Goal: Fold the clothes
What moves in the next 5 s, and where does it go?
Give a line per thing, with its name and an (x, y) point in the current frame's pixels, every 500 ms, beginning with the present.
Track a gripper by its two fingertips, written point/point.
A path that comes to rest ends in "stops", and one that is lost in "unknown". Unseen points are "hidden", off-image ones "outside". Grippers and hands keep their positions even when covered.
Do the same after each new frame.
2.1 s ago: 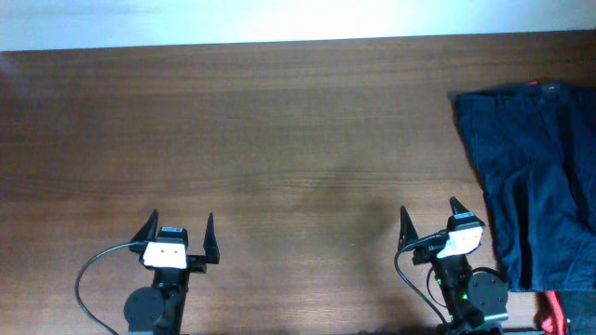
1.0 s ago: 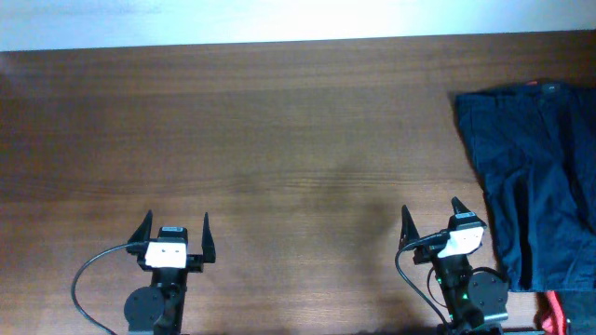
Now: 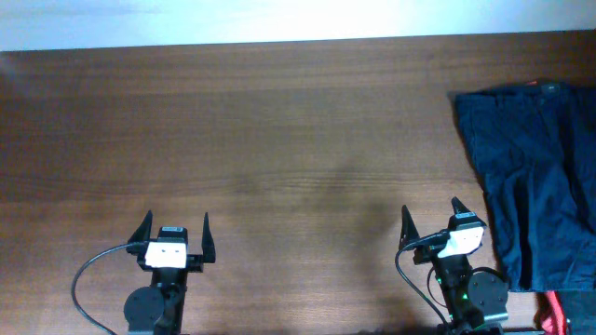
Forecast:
robot's right gripper: (406, 207)/(453, 199) (408, 206)/(455, 199) (409, 204)/(456, 199) (462, 205)/(522, 201) (486, 131)/(558, 135) (459, 91)/(524, 96) (472, 58)/(527, 66) (451, 76)/(495, 81) (453, 99)/(485, 104) (447, 102)/(477, 108) (446, 102)/(472, 108)

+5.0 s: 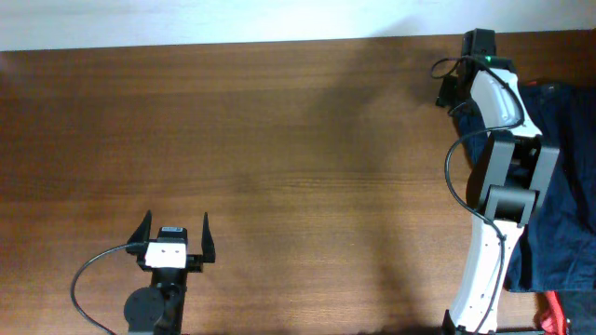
navy blue shorts: (549, 184) (553, 183) (562, 179) (467, 174) (372, 170) (333, 168) stops
robot's left gripper: (149, 213)/(201, 213) (149, 213)/(201, 213) (149, 213)/(201, 213) (149, 213)/(201, 213) (149, 213)/(201, 213) (149, 213)/(201, 213) (149, 213)/(201, 213) (149, 213)/(201, 213) (155, 211)/(206, 214) (145, 190)/(205, 202) (170, 74)/(221, 95)
robot's right gripper: (446, 101)/(472, 108) (459, 105)/(462, 106) (504, 78)/(504, 78) (440, 39)/(441, 39) (225, 123)/(228, 121) (264, 114)/(300, 93) (431, 94)/(483, 97) (455, 92)/(507, 100) stops

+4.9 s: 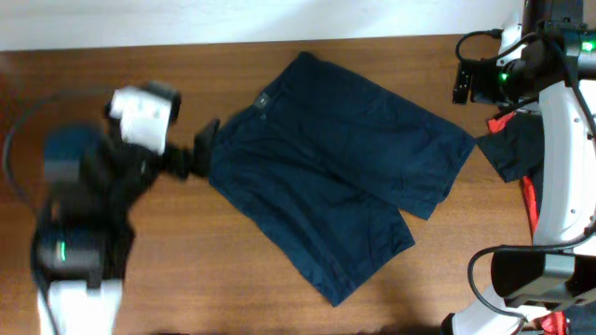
navy blue shorts: (333, 168) (333, 168) (333, 168) (333, 168) (334, 169) (337, 171) (337, 171) (336, 169) (319, 163) (304, 167) (315, 176)
robot's left gripper: (150, 98)/(209, 119) (220, 70)/(256, 90) (239, 98)/(268, 113) (252, 112)/(278, 126) (258, 118)/(270, 125) (263, 122)/(263, 122) (257, 122)/(268, 128) (261, 115)/(261, 115) (237, 105)/(237, 105) (211, 139)/(211, 139) (233, 158)/(233, 158)

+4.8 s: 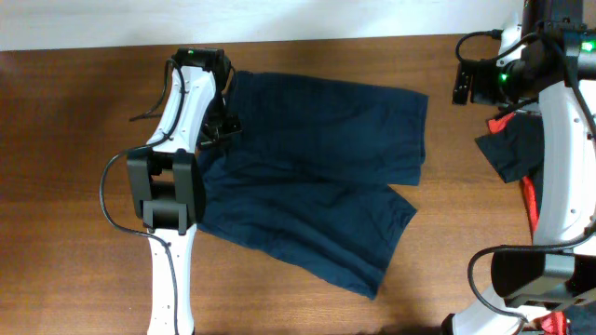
navy blue shorts: (307, 175) (329, 179) (333, 180) (333, 180) (333, 180) (333, 180) (333, 180) (333, 180) (333, 180) (333, 180) (319, 168)
robot's left gripper: (226, 155)/(226, 155) (252, 163)/(252, 163) (232, 152)/(254, 151) (230, 150)/(253, 156) (226, 171)/(257, 179) (205, 164)/(241, 174) (204, 157)/(241, 164) (242, 84)/(245, 84) (249, 105)/(270, 107) (254, 115)/(264, 116) (236, 114)/(236, 114)

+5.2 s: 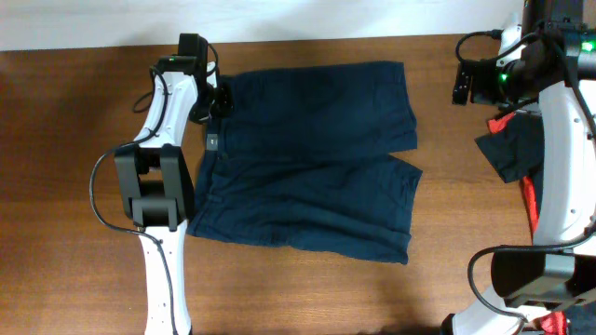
robot's left gripper: (225, 113)/(227, 113) (182, 80)/(223, 67) (158, 65)/(201, 50) stops
robot's right gripper: (454, 93)/(506, 101) (454, 93)/(507, 101) (454, 93)/(507, 101) (455, 90)/(507, 98) (461, 125)/(462, 125) (412, 197)/(413, 197) (395, 246)/(412, 251) (398, 249)/(424, 266) (385, 250)/(408, 270) (388, 254)/(400, 265) (393, 257)/(394, 258)

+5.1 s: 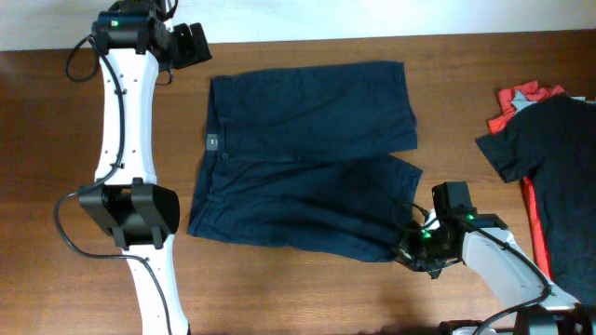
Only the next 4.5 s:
navy blue shorts: (310, 161) (310, 161) (310, 161) (310, 161) (310, 161) (310, 161) (310, 161) (309, 162) (303, 169) (299, 175)
robot's left gripper: (157, 65)/(201, 51) (157, 65)/(201, 51) (172, 97)/(188, 93) (169, 133)/(184, 130) (173, 227)/(204, 217) (181, 230)/(211, 219) (181, 235)/(209, 223) (195, 229)/(207, 224) (200, 249)/(201, 249) (196, 240)/(198, 239)
robot's right gripper: (393, 257)/(394, 258) (393, 257)/(394, 258) (393, 257)/(394, 257) (393, 257)/(394, 257) (394, 257)/(394, 257) (394, 257)/(394, 257) (394, 257)/(394, 257) (394, 257)/(394, 257) (403, 247)/(403, 248) (419, 235)/(420, 235)

